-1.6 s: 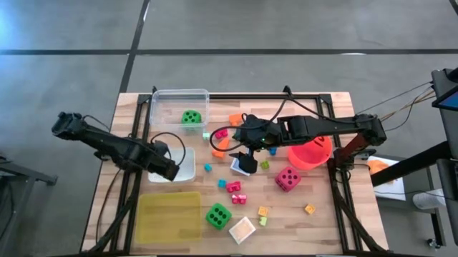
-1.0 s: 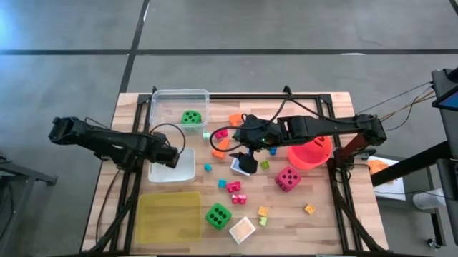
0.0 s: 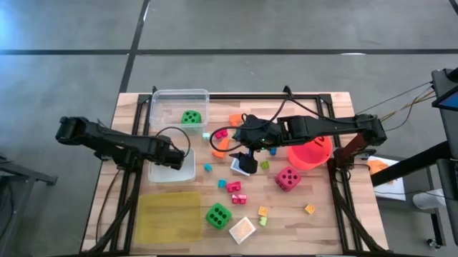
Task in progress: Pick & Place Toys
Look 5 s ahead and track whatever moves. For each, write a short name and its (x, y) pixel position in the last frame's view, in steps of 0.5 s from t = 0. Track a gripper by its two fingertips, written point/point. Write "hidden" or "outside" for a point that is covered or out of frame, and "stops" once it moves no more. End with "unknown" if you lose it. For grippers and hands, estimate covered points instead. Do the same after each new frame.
robot's left gripper: (162, 158)/(166, 159) (162, 160)/(166, 161) (159, 161)/(169, 164) (167, 161)/(177, 164) (180, 156)/(189, 160) (185, 153)/(193, 156) stops
robot's right gripper: (230, 155)/(233, 139) (231, 156)/(233, 140) (231, 156)/(234, 140) (237, 159)/(239, 143) (240, 166)/(242, 151) (246, 169)/(249, 155) (244, 172)/(246, 158) (246, 175)/(249, 162) (245, 174)/(250, 161) (239, 176)/(244, 163) (240, 179)/(245, 166)

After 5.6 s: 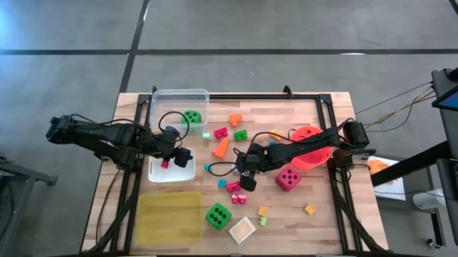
blue card deck: (241, 166) (241, 166) (241, 165) (241, 165) (241, 163) hidden hidden (231, 159) (225, 158) (222, 158) (220, 158)
robot's left gripper: (184, 154)/(192, 158) (184, 155)/(192, 158) (184, 155)/(192, 159) (184, 156)/(192, 159) (184, 156)/(192, 160) (184, 157)/(192, 160) (184, 157)/(192, 160) (194, 155)/(199, 160) (208, 150)/(211, 157) (214, 153)/(216, 161) (216, 156)/(216, 159)
robot's right gripper: (241, 177)/(246, 162) (243, 175)/(247, 162) (241, 171)/(245, 157) (242, 171)/(246, 157) (242, 173)/(246, 160) (242, 172)/(247, 159) (244, 166)/(244, 163) (236, 166)/(237, 163) (226, 166)/(225, 164) (220, 168)/(220, 166) (218, 169)/(218, 166)

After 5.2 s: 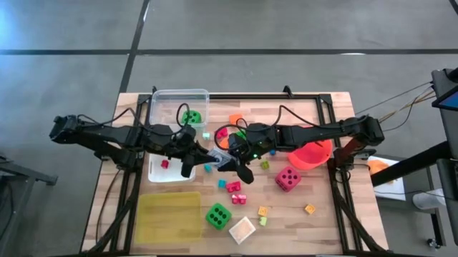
blue card deck: (220, 158) (213, 167) (185, 194) (175, 206) (169, 214) (169, 216) (171, 218) (173, 219) stops
robot's left gripper: (216, 157)/(216, 159) (210, 167)/(210, 168) (183, 192)/(183, 193) (159, 206)/(161, 207) (167, 213)/(168, 214) (166, 211)/(168, 212) (171, 216)/(172, 217) (173, 215)/(174, 217) (173, 212)/(176, 215) stops
robot's right gripper: (218, 170)/(218, 166) (221, 176)/(219, 162) (226, 179)/(225, 164) (227, 179)/(226, 164) stops

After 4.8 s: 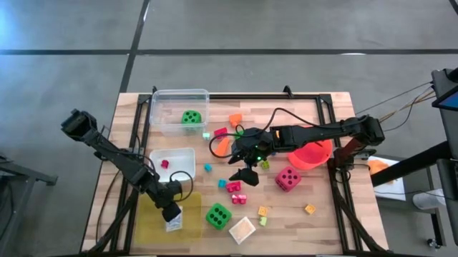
pink brick: (233, 187) (233, 187) (233, 187) (233, 187) (233, 187) (233, 187) (233, 187) (233, 186) (250, 143) (268, 141) (268, 141)
pink brick: (239, 199) (239, 199) (239, 199) (239, 199) (239, 199) (239, 199) (239, 199) hidden (209, 188) (212, 184) (212, 184)
pink brick: (220, 133) (220, 133) (220, 133) (220, 133) (220, 133) (220, 133) (220, 133) (220, 133) (213, 124) (213, 116) (213, 116)
small teal block: (208, 168) (208, 168) (208, 168) (208, 168) (208, 168) (208, 168) (208, 168) (208, 168) (199, 147) (195, 141) (195, 141)
small blue block: (222, 183) (222, 183) (222, 183) (222, 183) (222, 183) (222, 183) (222, 183) (222, 183) (222, 156) (230, 140) (230, 140)
orange wedge block: (221, 148) (221, 148) (221, 148) (221, 148) (221, 148) (221, 148) (221, 148) (221, 148) (215, 141) stops
robot's left gripper: (173, 212)/(176, 216) (172, 210)/(177, 218) (172, 209)/(177, 219) (177, 210)/(182, 217) (183, 197)/(187, 202) (189, 183)/(192, 187) (190, 181)/(193, 186) (190, 182)/(193, 186) (189, 182)/(192, 186) (188, 184)/(191, 189) (188, 185)/(190, 190)
robot's right gripper: (230, 180)/(229, 165) (230, 180)/(229, 165) (230, 180)/(229, 165) (241, 180)/(240, 164) (245, 189)/(244, 171) (245, 202)/(243, 185) (244, 207)/(243, 190) (242, 204)/(242, 191) (244, 198)/(244, 195) (244, 198)/(244, 198) (257, 221)/(257, 214)

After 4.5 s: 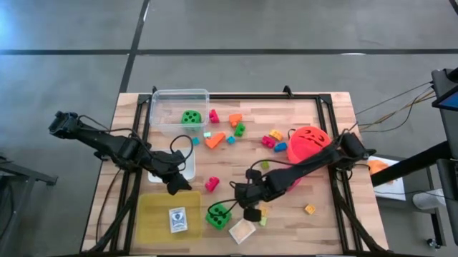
small yellow block: (263, 211) hidden hidden hidden hidden hidden hidden hidden hidden (238, 176) (230, 161)
robot's left gripper: (188, 184)/(191, 189) (188, 185)/(190, 190) (188, 185)/(190, 190) (188, 184)/(191, 189) (189, 183)/(192, 187) (189, 183)/(192, 187) (189, 183)/(192, 187) (189, 183)/(191, 188) (190, 182)/(193, 186) (209, 167)/(210, 169) (215, 159)/(219, 158)
robot's right gripper: (244, 198)/(244, 198) (257, 221)/(257, 214) (259, 216)/(262, 205) (260, 214)/(264, 203) (261, 215)/(264, 203) (260, 216)/(263, 205) (260, 214)/(265, 204) (260, 214)/(265, 204) (257, 211)/(259, 205) (233, 180)/(236, 174) (226, 163)/(229, 157)

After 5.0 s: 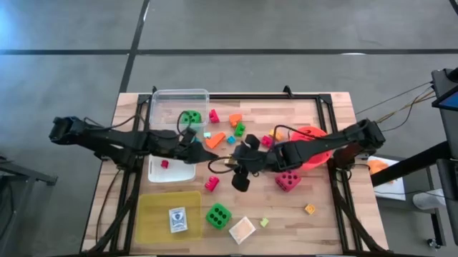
robot's left gripper: (215, 159)/(219, 158) (227, 155)/(232, 154) (228, 158)/(234, 157) (231, 156)/(233, 156) (221, 155)/(224, 155) (177, 155)/(181, 155) (169, 161)/(173, 162) (172, 164)/(175, 164) (172, 165)/(176, 165) (169, 166)/(177, 167) (172, 168)/(183, 170)
robot's right gripper: (226, 163)/(229, 157) (226, 162)/(227, 156) (227, 160)/(229, 154) (226, 160)/(228, 153) (226, 165)/(230, 148) (235, 167)/(239, 151) (241, 175)/(245, 158) (241, 178)/(245, 162) (241, 178)/(245, 162) (241, 178)/(245, 162) (243, 182)/(245, 165)

